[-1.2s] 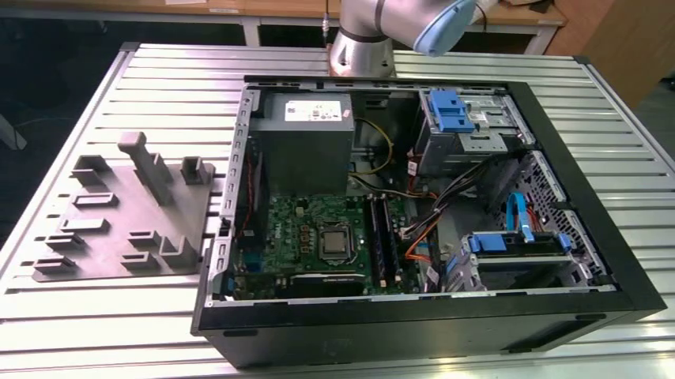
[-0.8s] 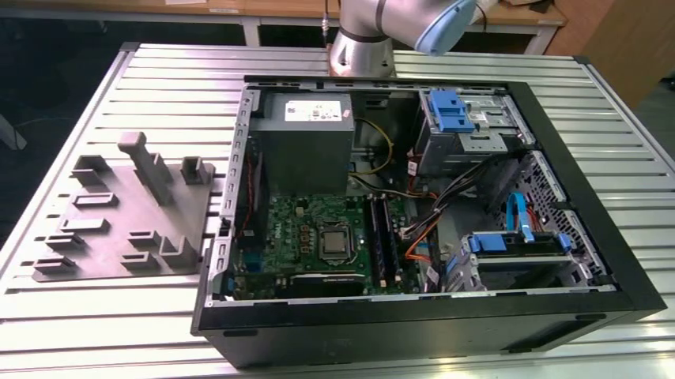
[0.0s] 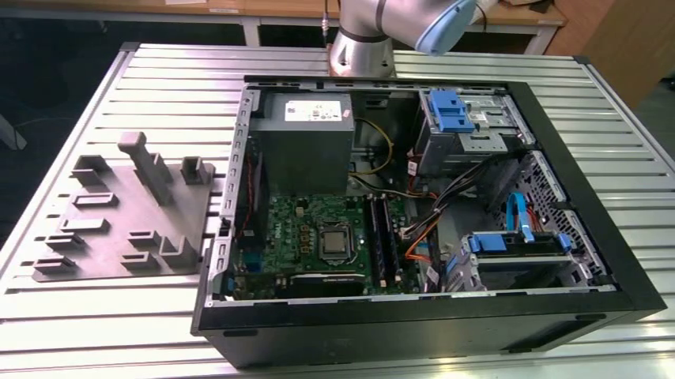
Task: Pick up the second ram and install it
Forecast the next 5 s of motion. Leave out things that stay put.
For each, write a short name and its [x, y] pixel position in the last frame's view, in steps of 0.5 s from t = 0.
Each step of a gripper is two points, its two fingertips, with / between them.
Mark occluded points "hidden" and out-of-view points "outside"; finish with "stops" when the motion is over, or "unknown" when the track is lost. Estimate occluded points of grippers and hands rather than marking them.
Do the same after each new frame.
gripper: outside outside outside outside outside outside outside outside outside outside [340, 4]/[340, 4]

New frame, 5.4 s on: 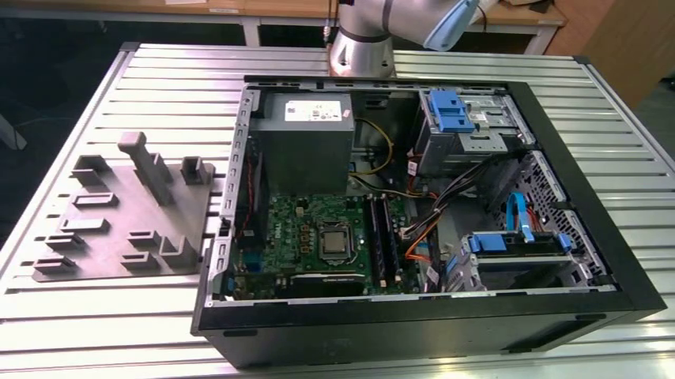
gripper: [346, 11]/[345, 11] [352, 20]/[352, 20] [359, 26]/[359, 26] [368, 31]/[368, 31] [372, 41]/[372, 41] [373, 55]/[373, 55] [375, 70]/[375, 70] [377, 85]/[377, 85] [380, 100]/[380, 100] [382, 114]/[382, 114] [385, 130]/[385, 130]

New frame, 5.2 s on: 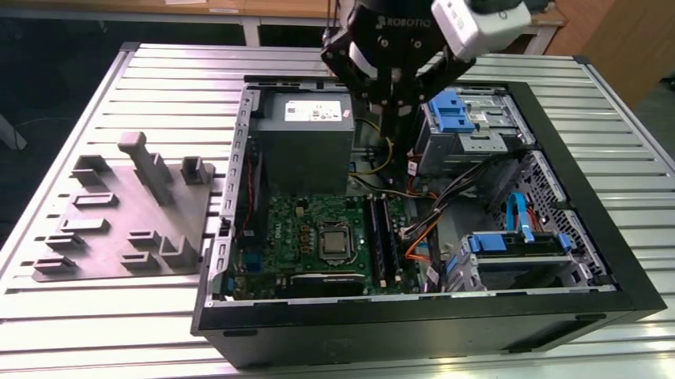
gripper: [387, 140]/[387, 140] [389, 153]/[389, 153] [391, 165]/[391, 165] [393, 176]/[393, 176] [393, 184]/[393, 184] [393, 193]/[393, 193] [393, 200]/[392, 200] [392, 206]/[392, 206] [392, 213]/[391, 213] [393, 219]/[393, 219] [393, 223]/[392, 223]

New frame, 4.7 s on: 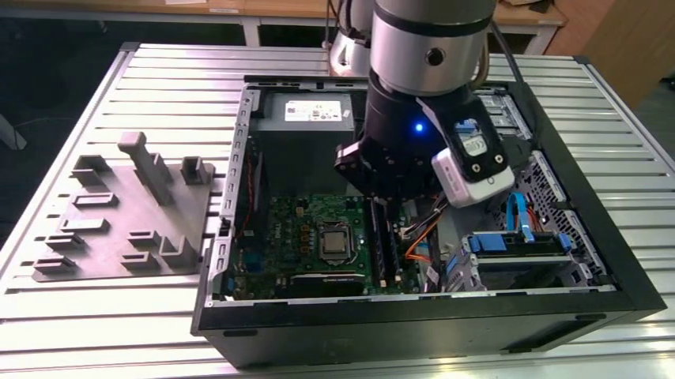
gripper: [393, 221]/[393, 221] [392, 225]/[392, 225] [391, 229]/[391, 229] [390, 233]/[390, 233] [389, 237]/[389, 237] [388, 241]/[388, 241] [387, 245]/[387, 245] [387, 250]/[387, 250] [388, 251]/[388, 251] [389, 255]/[388, 255] [389, 259]/[389, 259]

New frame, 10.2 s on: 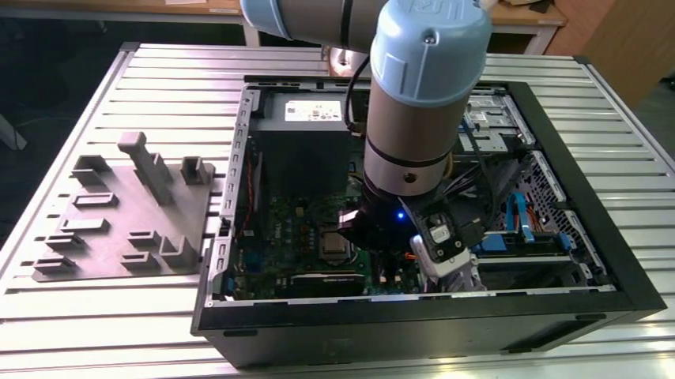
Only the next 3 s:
gripper: [385, 263]/[385, 263] [386, 263]/[386, 263] [388, 257]/[387, 257] [388, 256]/[388, 256] [386, 244]/[386, 244] [385, 236]/[385, 236] [386, 233]/[386, 233]

